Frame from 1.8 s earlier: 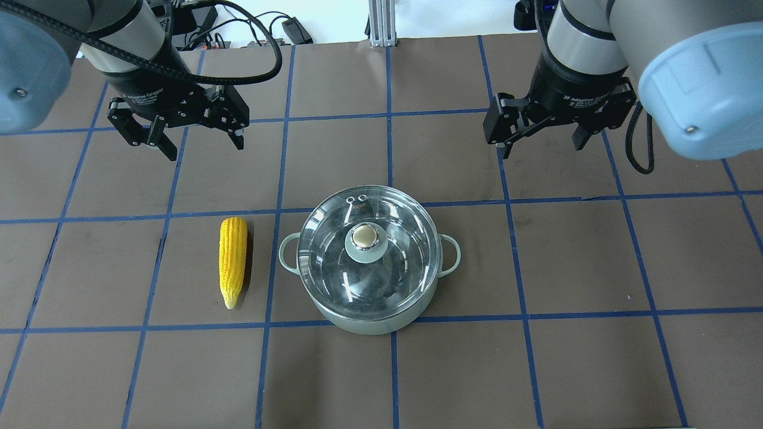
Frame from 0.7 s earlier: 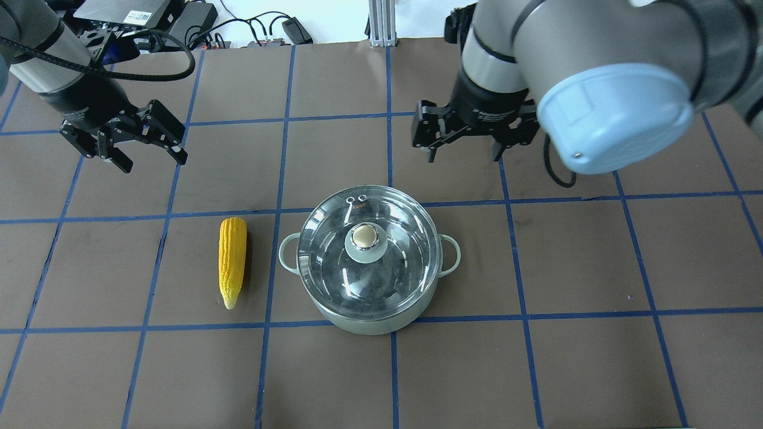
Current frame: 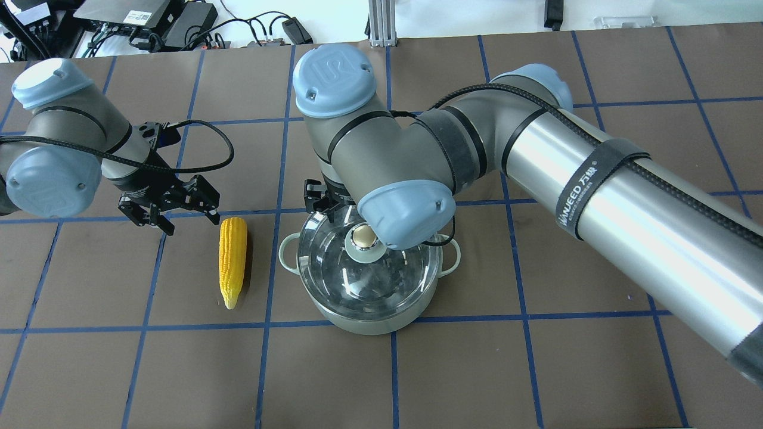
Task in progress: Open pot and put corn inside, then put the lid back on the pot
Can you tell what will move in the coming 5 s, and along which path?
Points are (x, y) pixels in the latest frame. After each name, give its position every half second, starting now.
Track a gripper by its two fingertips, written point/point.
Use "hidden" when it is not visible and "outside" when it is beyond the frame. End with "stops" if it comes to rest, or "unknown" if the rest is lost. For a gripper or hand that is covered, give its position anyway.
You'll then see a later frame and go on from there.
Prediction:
yellow corn cob: (232, 260) (232, 260) (232, 260) (228, 261) (228, 258) (230, 238) (248, 197) (297, 203) (343, 217) (361, 235) (362, 249)
glass pot lid with knob: (368, 250) (368, 250) (368, 250) (369, 250) (377, 241) (454, 194) (509, 179) (518, 183) (522, 188) stops
robot's left gripper: (174, 231)/(217, 221) (193, 237)/(232, 226) (210, 250)/(244, 240) (217, 260)/(247, 250) (226, 257)/(240, 251) (228, 235)/(243, 230) (240, 187)/(258, 182) (310, 178)/(329, 175) (335, 207)/(353, 202) (354, 223)/(372, 220) (355, 241)/(374, 237)
robot's right gripper: (335, 218)/(388, 217) (342, 235)/(394, 235) (346, 240)/(389, 240) (353, 239)/(381, 239) (357, 226)/(387, 226) (435, 176)/(468, 175) (497, 158)/(532, 158) (505, 167)/(540, 167) stops

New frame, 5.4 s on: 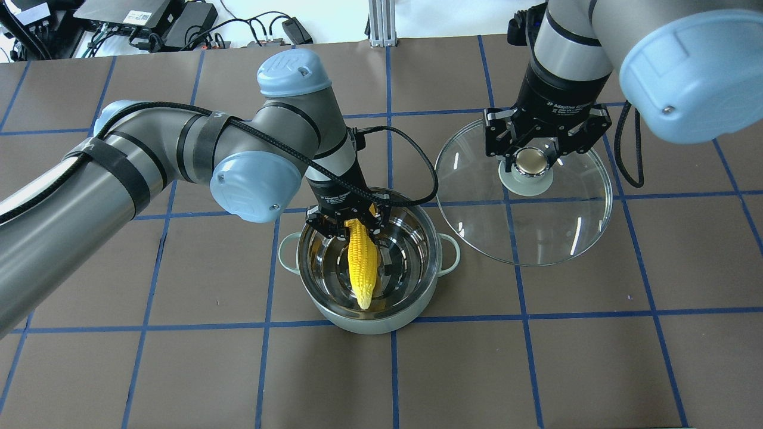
glass pot lid with knob: (522, 188) (522, 188) (496, 198) (448, 216) (400, 234) (376, 244) (368, 250) (364, 253) (365, 252) stops
robot's left gripper: (355, 246)/(373, 242) (342, 246)/(383, 235) (335, 238)/(384, 224) (260, 171)/(317, 159) (97, 108)/(163, 92) (97, 94)/(163, 79) (111, 94)/(176, 81) (118, 95)/(182, 81) (122, 94)/(186, 79) (129, 94)/(191, 77) (130, 95)/(192, 79)
robot's right gripper: (507, 170)/(542, 169) (508, 170)/(543, 169) (502, 172)/(537, 171) (442, 185)/(475, 184) (384, 210)/(415, 209) (361, 232)/(390, 232) (351, 241)/(380, 243) (351, 241)/(380, 244) (352, 240)/(380, 242) (353, 237)/(381, 238) (354, 235)/(381, 236)

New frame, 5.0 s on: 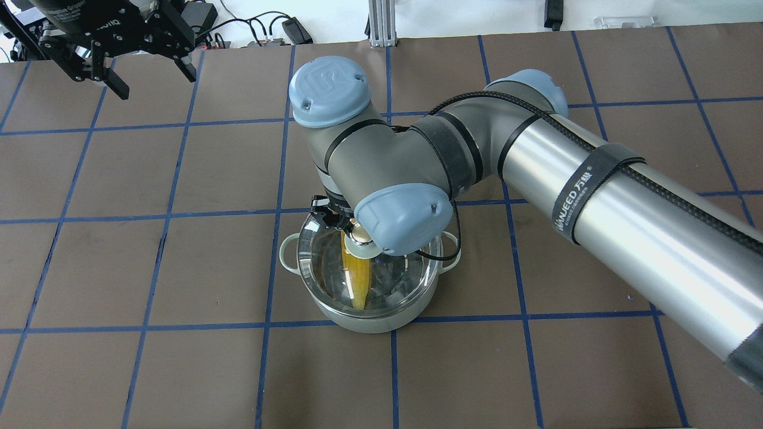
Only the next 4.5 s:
robot's right gripper: (354, 235)/(381, 236) (354, 237)/(382, 237) (354, 238)/(382, 238) (356, 241)/(384, 241) (348, 239)/(392, 239) (364, 207)/(422, 210) (489, 150)/(556, 150) (530, 145)/(598, 142) stops

